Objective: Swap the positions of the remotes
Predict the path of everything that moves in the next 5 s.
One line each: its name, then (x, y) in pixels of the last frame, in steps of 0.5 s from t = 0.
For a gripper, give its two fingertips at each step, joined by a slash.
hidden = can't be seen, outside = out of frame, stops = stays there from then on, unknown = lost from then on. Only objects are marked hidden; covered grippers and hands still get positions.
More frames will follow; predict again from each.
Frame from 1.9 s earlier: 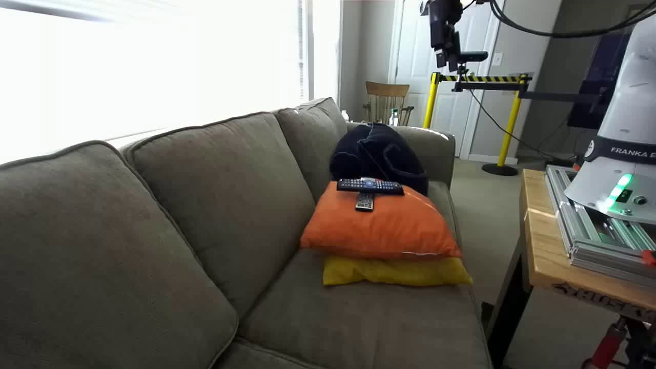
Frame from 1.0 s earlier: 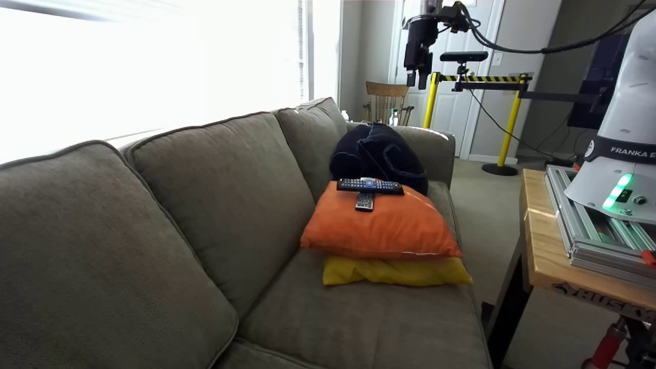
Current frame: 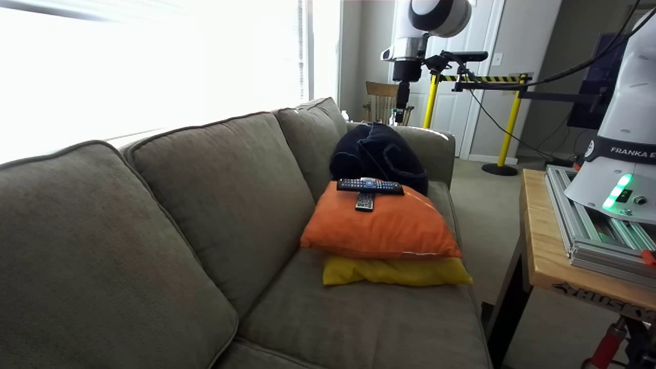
gripper: (399, 121)/(399, 122) (400, 134)/(409, 136) (390, 145)/(399, 150) (388, 160)/(395, 165) (384, 164)/(390, 170) (378, 161)/(385, 169) (375, 164)/(381, 173) (378, 172)/(383, 183) (380, 180)/(384, 192) (378, 187)/(381, 194) (377, 185)/(380, 192)

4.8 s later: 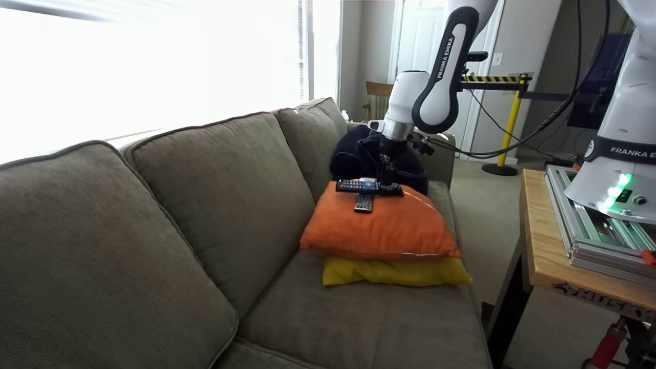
black remote: (369, 188) (369, 171) (378, 166) (388, 161) (392, 166) (394, 177) (392, 187) (387, 193) stops
gripper: (378, 187)/(380, 194) (378, 173)/(382, 179) (381, 152)/(391, 157) (392, 158)/(406, 161) (390, 161)/(405, 163) (390, 172)/(405, 173) (383, 182)/(398, 183) (378, 185)/(393, 186) (372, 180)/(398, 181) (358, 168)/(385, 171) (348, 173)/(374, 178)

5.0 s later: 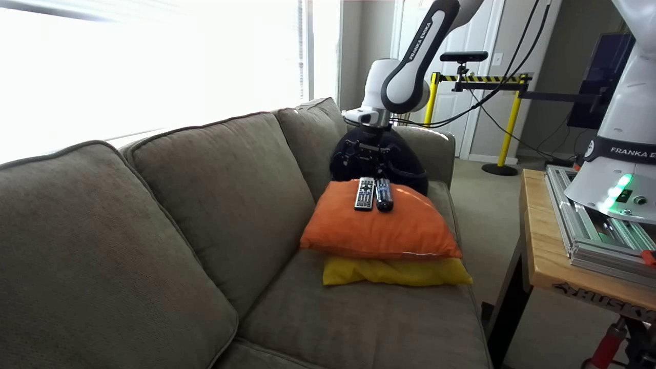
silver remote: (365, 194) (365, 194) (365, 194) (365, 193) (360, 183) (366, 172) (385, 165) (390, 168) (387, 172) (385, 176) (384, 178)
gripper: (348, 173)/(374, 178) (346, 181)/(371, 188) (351, 184)/(376, 189) (355, 187)/(378, 190) (356, 185)/(370, 188) (359, 167)/(375, 169) (384, 162)/(400, 163) (385, 165)/(401, 167) (384, 170)/(399, 173) (383, 175)/(398, 178) (379, 176)/(394, 179)

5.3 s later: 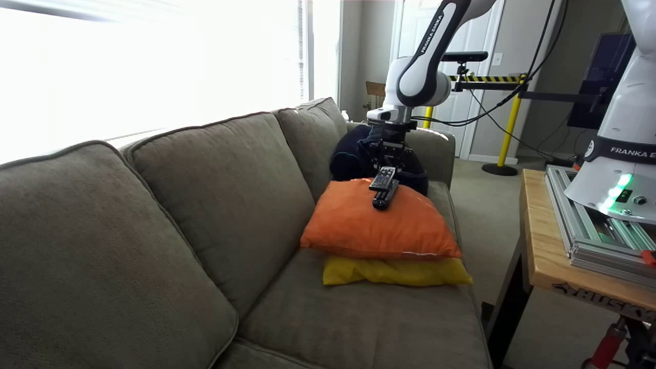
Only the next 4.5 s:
gripper: (379, 176)/(394, 179) (379, 176)/(394, 179) (380, 176)/(395, 179) (381, 176)/(396, 179) (376, 172)/(402, 177) (375, 158)/(401, 161) (378, 122)/(399, 126) (380, 118)/(401, 123) (380, 119)/(391, 128) (398, 127)/(400, 135)

